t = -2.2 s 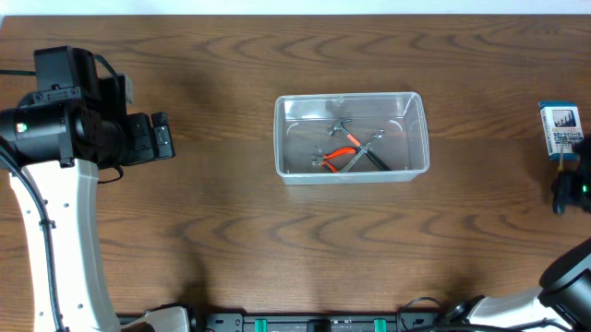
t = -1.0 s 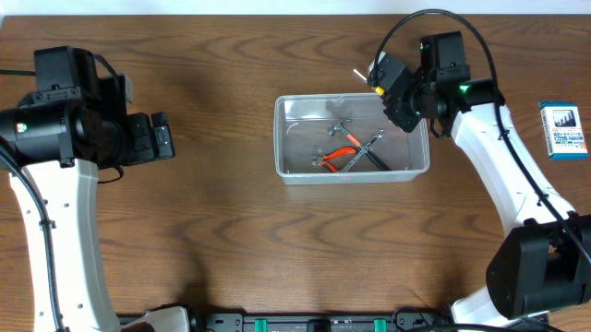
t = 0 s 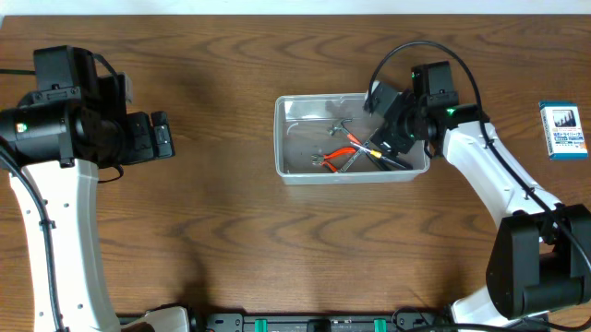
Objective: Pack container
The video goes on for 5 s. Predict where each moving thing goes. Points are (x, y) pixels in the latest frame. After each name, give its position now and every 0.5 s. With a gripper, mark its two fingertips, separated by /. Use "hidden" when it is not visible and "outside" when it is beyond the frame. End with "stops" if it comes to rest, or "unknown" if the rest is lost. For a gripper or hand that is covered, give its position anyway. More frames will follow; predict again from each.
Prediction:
robot's right gripper: (371, 138)/(395, 107) (396, 122)/(438, 94) (472, 129)/(527, 124) (560, 111)/outside (568, 121)/outside (561, 119)/outside (556, 123)/outside (563, 128)/outside (551, 131)/outside (551, 127)/outside (543, 134)/(584, 132)

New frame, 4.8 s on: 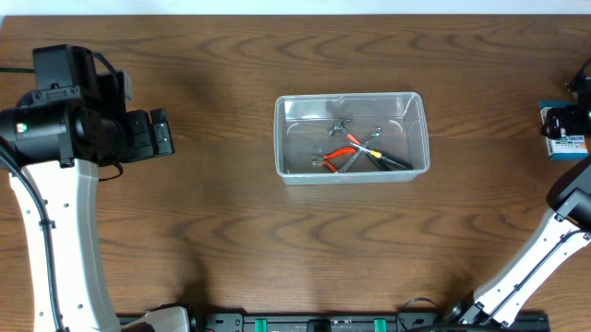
blue and white box: (563, 130) (563, 130) (563, 130) (563, 130) (550, 85) (464, 51) (412, 74) (371, 108) (337, 136) (335, 143) (332, 148)
robot's right gripper: (545, 132)/(587, 131) (543, 133)/(584, 132) (547, 134)/(583, 133) (550, 133)/(580, 134) (534, 86)/(566, 81) (448, 59)/(477, 40) (354, 103)/(366, 73) (342, 133)/(349, 105) (339, 153)/(346, 128) (334, 154)/(344, 119) (324, 112)/(353, 83)

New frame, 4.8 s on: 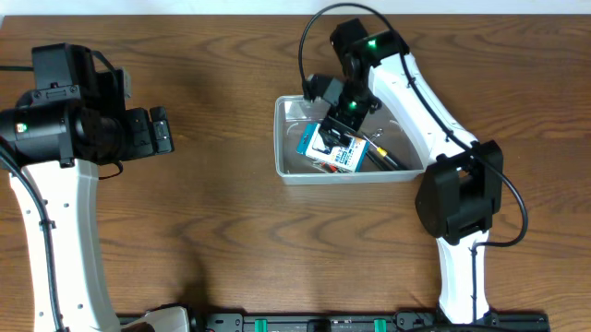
robot's right gripper: (326, 143)/(345, 112) (393, 53)/(447, 31) (498, 126)/(580, 122) (503, 191)/(577, 186) (467, 235)/(529, 229) (475, 223)/(542, 215) (484, 213)/(557, 203) (462, 192)/(527, 183) (441, 176)/(499, 168) (444, 174)/(500, 170) (432, 180)/(484, 177)

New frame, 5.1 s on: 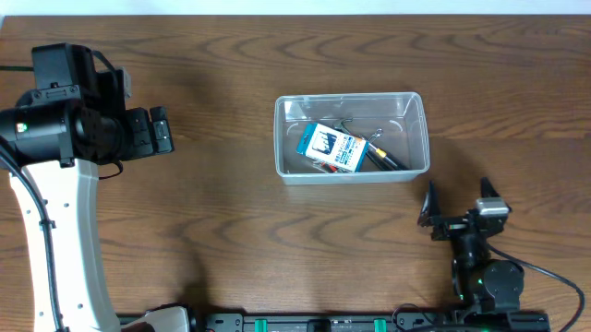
robot's left gripper: (113, 145)/(168, 133) (113, 145)/(168, 133) (113, 145)/(168, 133) (113, 145)/(168, 133) (114, 161)/(169, 149) (122, 159)/(182, 155) (116, 161)/(180, 160) (103, 146)/(172, 147) (117, 165)/(181, 167) (119, 171)/(183, 173) (134, 170)/(192, 172)

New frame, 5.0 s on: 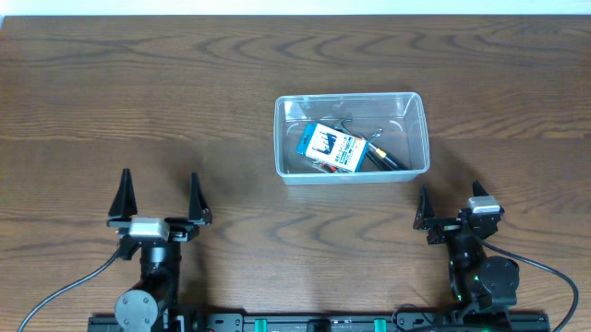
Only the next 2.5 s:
robot's left gripper: (134, 170)/(192, 172) (148, 179)/(199, 178) (153, 187)/(202, 185) stops

